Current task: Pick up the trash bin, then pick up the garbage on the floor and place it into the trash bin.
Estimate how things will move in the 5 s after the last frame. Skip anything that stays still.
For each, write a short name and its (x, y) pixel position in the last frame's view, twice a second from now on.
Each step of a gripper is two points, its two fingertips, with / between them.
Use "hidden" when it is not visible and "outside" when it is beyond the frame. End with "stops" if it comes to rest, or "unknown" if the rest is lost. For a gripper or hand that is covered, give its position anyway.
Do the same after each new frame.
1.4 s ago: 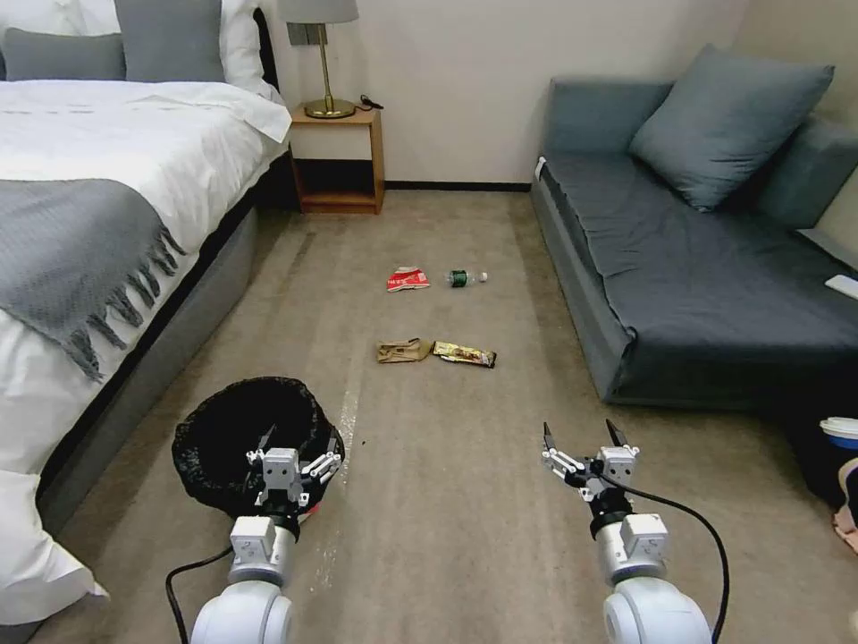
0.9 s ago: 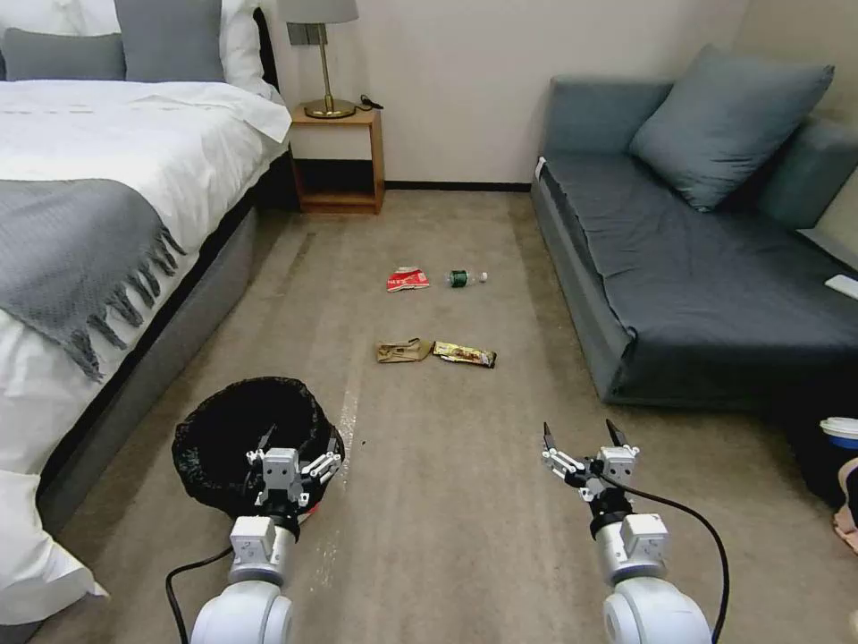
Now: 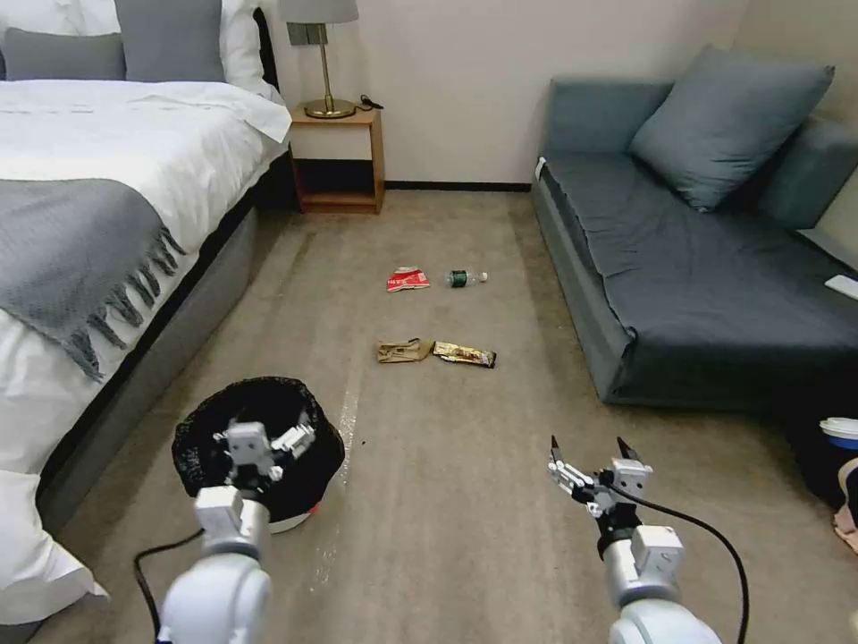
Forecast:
trash bin with black liner: (259, 454) (259, 454) (259, 454) (259, 454) (259, 454) (259, 454) (246, 445) (216, 425) (202, 412) (217, 415) (225, 415)
brown paper wrapper: (404, 351) (404, 351) (404, 351) (404, 351) (404, 351) (404, 351) (404, 351) (404, 351) (404, 351) (404, 356) (401, 376)
yellow foil snack wrapper: (464, 354) (464, 354) (464, 354) (464, 354) (464, 354) (464, 354) (464, 354) (464, 354) (464, 354) (465, 358) (467, 379)
robot's left gripper: (241, 410)/(303, 403) (183, 353)/(254, 343) (152, 361)/(221, 351) (131, 431)/(183, 414) (156, 449)/(204, 430) (184, 456)/(205, 447) (191, 449)/(194, 448) (140, 403)/(142, 403) (132, 395)/(134, 395) (149, 400)/(151, 400) (154, 399)/(155, 399)
robot's right gripper: (623, 443)/(558, 440) (671, 488)/(594, 475) (707, 513)/(624, 501) (724, 481)/(638, 467) (730, 471)/(642, 455) (729, 467)/(642, 450) (720, 468)/(635, 451) (709, 469)/(626, 450) (702, 469)/(621, 448) (691, 463)/(613, 443) (686, 463)/(610, 444)

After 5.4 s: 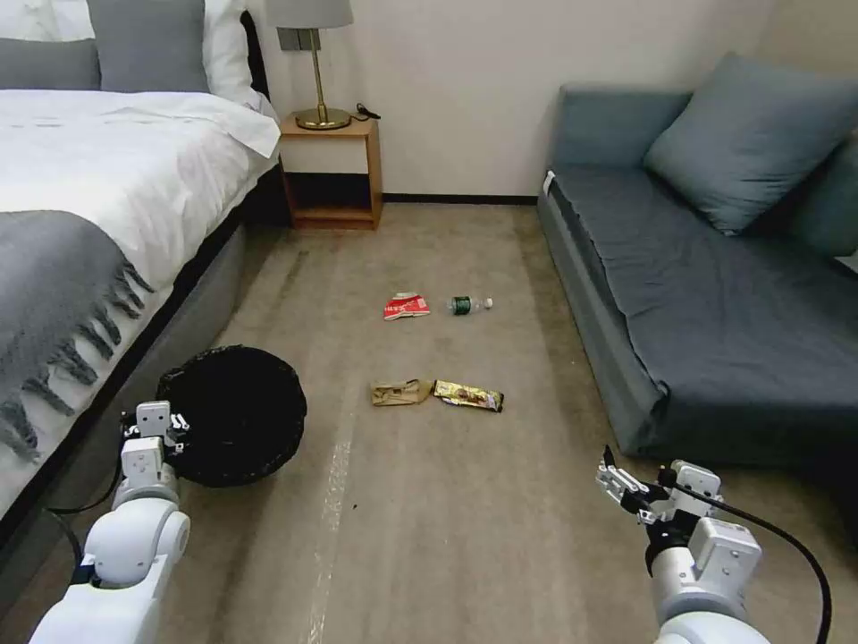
brown paper wrapper: (399, 393) (398, 417) (397, 444) (393, 480) (390, 518) (389, 544) stops
yellow foil snack wrapper: (468, 396) (471, 420) (473, 447) (475, 484) (478, 522) (481, 548) (481, 553) (481, 553) hidden hidden hidden
red and white wrapper: (406, 307) (405, 322) (404, 338) (401, 359) (399, 382) (398, 397) stops
robot's left gripper: (165, 401)/(166, 400) (168, 403)/(169, 403) (169, 405)/(170, 405) (172, 406)/(173, 406) (173, 407)/(175, 407) (175, 407)/(176, 407) (154, 415)/(155, 415) (153, 404)/(155, 404) (159, 397)/(160, 397) (164, 391)/(165, 391) (176, 395)/(177, 395)
robot's right gripper: (687, 468)/(611, 447) (687, 471)/(611, 450) (685, 472)/(609, 452) (682, 471)/(607, 452) (679, 472)/(604, 454) (670, 477)/(596, 463) (602, 412)/(545, 433) (488, 425)/(449, 461) (411, 475)/(387, 525) (394, 518)/(377, 572) (402, 520)/(390, 561)

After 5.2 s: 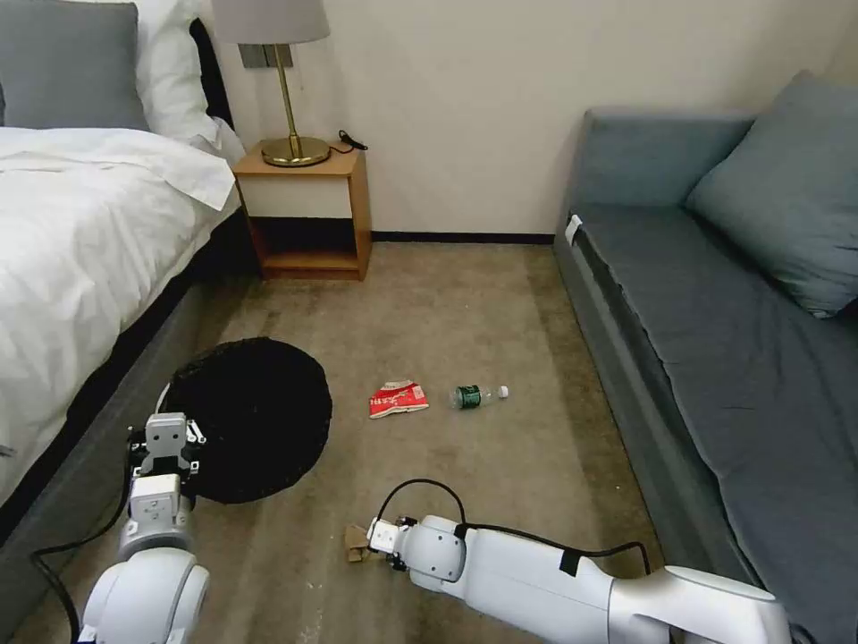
trash bin with black liner: (245, 420) (243, 422) (250, 424) (258, 425) (267, 427) (280, 424) (295, 427) (290, 430) (287, 434) (275, 442) (274, 442)
brown paper wrapper: (385, 545) (384, 528) (365, 483) (343, 431) (320, 380) (300, 387) (299, 396) (299, 417) (298, 453) (288, 461) (287, 461)
robot's left gripper: (175, 399)/(176, 399) (172, 400)/(173, 400) (164, 413)/(165, 413) (165, 419)/(166, 419) (197, 410)/(199, 409) (220, 408)/(222, 407) (227, 410)/(228, 410) (224, 413)/(225, 413) (218, 416)/(218, 416) (208, 424)/(209, 424) (207, 425)/(208, 425)
robot's right gripper: (396, 527)/(387, 556) (392, 534)/(392, 534) (413, 476)/(412, 476) (422, 369)/(422, 369) (331, 397)/(331, 397) (311, 407)/(311, 408) (321, 405)/(312, 413) (345, 392)/(311, 420) (367, 391)/(326, 431) (449, 449)/(419, 494) (479, 530)/(456, 582)

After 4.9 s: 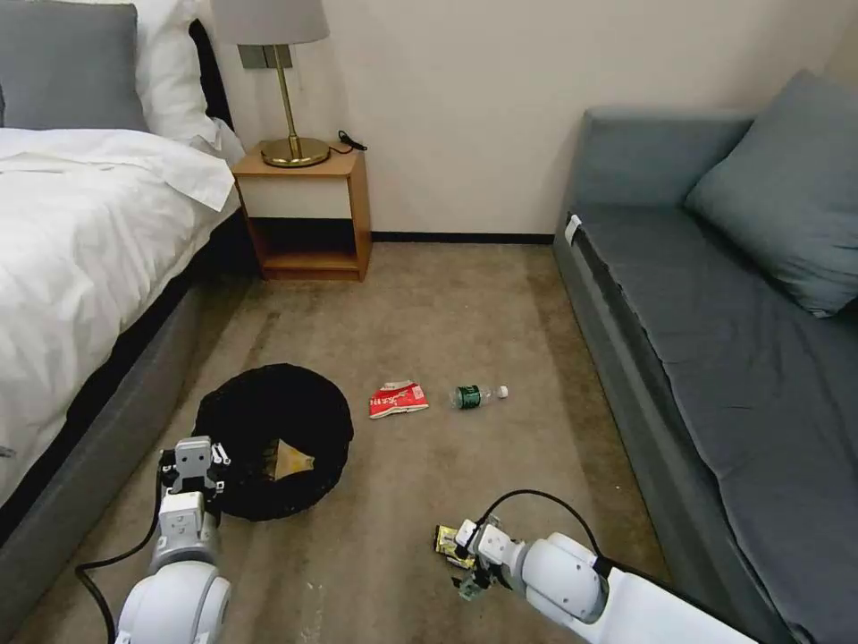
trash bin with black liner: (273, 441) (275, 444) (276, 447) (277, 448) (277, 449) (280, 451) (277, 449) (296, 444) stops
brown paper wrapper: (287, 460) (288, 462) (288, 464) (291, 466) (291, 468) (293, 468) (291, 467) (310, 460) stops
yellow foil snack wrapper: (481, 553) (481, 553) (481, 553) (477, 547) (476, 546) (481, 538) (460, 490) (382, 393) (306, 401) (310, 419) (301, 433)
robot's left gripper: (207, 422)/(208, 422) (206, 427)/(207, 427) (210, 428)/(211, 428) (213, 429)/(214, 429) (211, 431)/(212, 431) (211, 432)/(212, 431) (211, 431)/(212, 431) (232, 423)/(233, 423) stops
robot's right gripper: (474, 522)/(451, 574) (494, 535)/(474, 586) (513, 532)/(493, 579) (510, 542)/(497, 573) (505, 557)/(500, 569) (509, 550)/(509, 550) (487, 513)/(487, 513) (395, 415)/(395, 415) (317, 422)/(316, 422) (342, 437)/(337, 441) (349, 429)/(318, 451)

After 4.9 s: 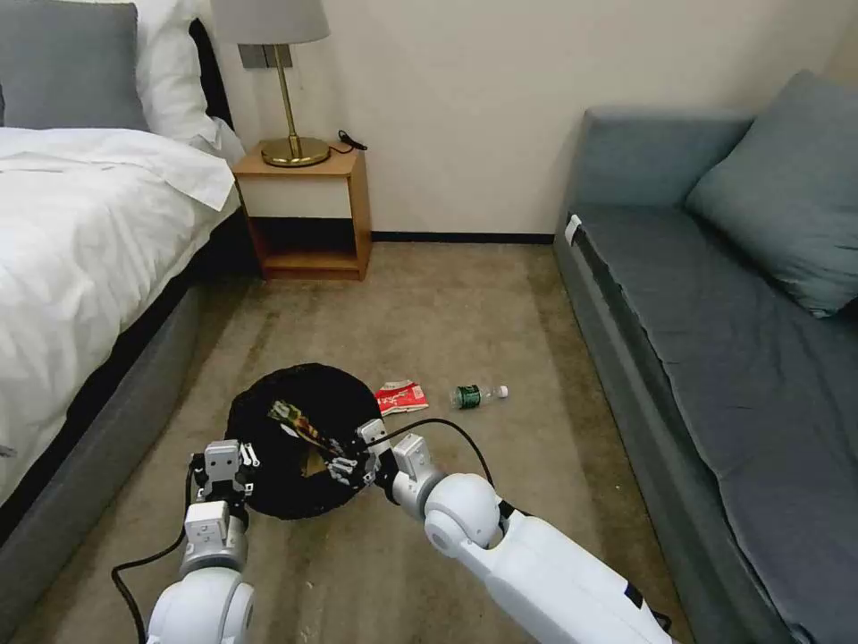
trash bin with black liner: (304, 441) (294, 445) (288, 447) (284, 448) (284, 448) (285, 448) (286, 448) (284, 445) (283, 442) (274, 435) (270, 429)
brown paper wrapper: (318, 457) (308, 462) (302, 464) (298, 466) (298, 466) (298, 466) (299, 466) (298, 463) (298, 459) (292, 452) (290, 448)
yellow foil snack wrapper: (306, 429) (284, 447) (280, 449) (276, 451) (276, 451) (277, 451) (277, 451) (277, 448) (276, 445) (269, 439) (265, 434)
red and white wrapper: (398, 400) (398, 400) (398, 400) (398, 402) (397, 419) (395, 450) (394, 480) (392, 508) (391, 536) stops
robot's left gripper: (239, 422)/(240, 422) (228, 428)/(229, 428) (222, 430)/(223, 430) (220, 432)/(221, 432) (219, 433)/(220, 432) (220, 431)/(221, 431) (223, 432)/(224, 432) (221, 431)/(222, 431) (220, 429)/(221, 428) (215, 425)/(216, 425) (201, 420)/(202, 420)
robot's right gripper: (348, 432)/(322, 451) (379, 396)/(330, 418) (437, 410)/(392, 422) (454, 416)/(410, 426) (455, 415)/(411, 425) (454, 416)/(411, 427) (453, 418)/(410, 429) (451, 419)/(408, 430) (447, 434)/(404, 449) (421, 454)/(384, 484) (406, 487)/(379, 528)

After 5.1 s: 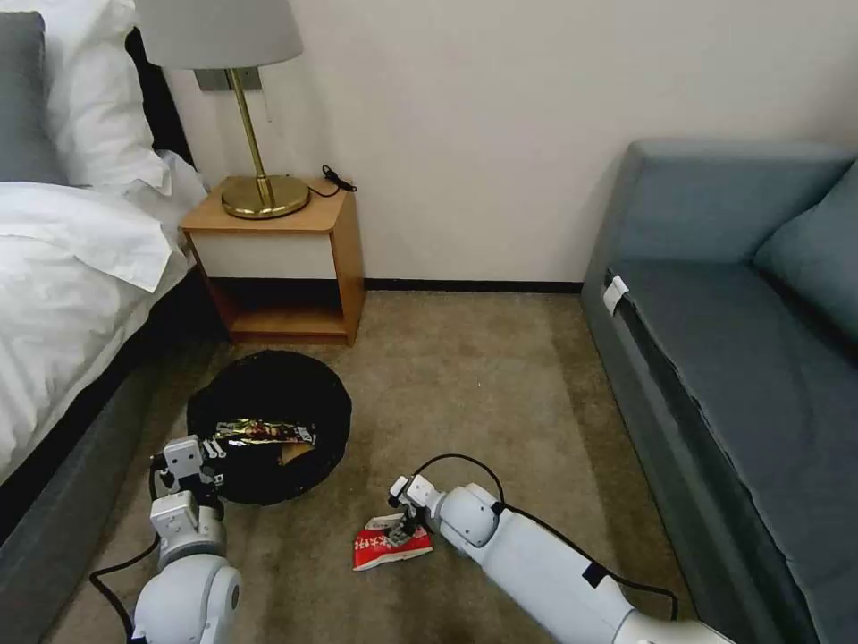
trash bin with black liner: (269, 428) (268, 432) (266, 436) (265, 440) (263, 444) (267, 444) (269, 445) (274, 447) (278, 447) (274, 450) (270, 453)
brown paper wrapper: (290, 447) (290, 451) (289, 455) (287, 458) (285, 462) (287, 461) (289, 463) (291, 465) (295, 466) hidden hidden
yellow foil snack wrapper: (264, 433) (263, 438) (262, 441) (260, 445) (258, 448) (261, 449) (264, 451) (266, 453) (269, 454) (266, 457) (263, 460)
red and white wrapper: (390, 542) (388, 540) (388, 524) (389, 486) (390, 448) (372, 400) (328, 367) (295, 393) (281, 437) (280, 446) (279, 455)
robot's left gripper: (201, 421)/(202, 421) (201, 426)/(202, 426) (197, 431)/(198, 431) (194, 432)/(195, 432) (191, 437)/(192, 437) (200, 435)/(201, 435) (201, 438)/(202, 438) (200, 440)/(201, 440) (212, 438)/(213, 438) (206, 437)/(207, 437) (200, 441)/(201, 440)
robot's right gripper: (410, 489)/(384, 530) (406, 503)/(387, 539) (400, 515)/(392, 529) (394, 513)/(394, 513) (403, 456)/(403, 456) (386, 393)/(386, 394) (344, 336)/(344, 336) (306, 402)/(306, 402) (306, 412)/(294, 420) (348, 401)/(312, 428) (431, 454)/(404, 501)

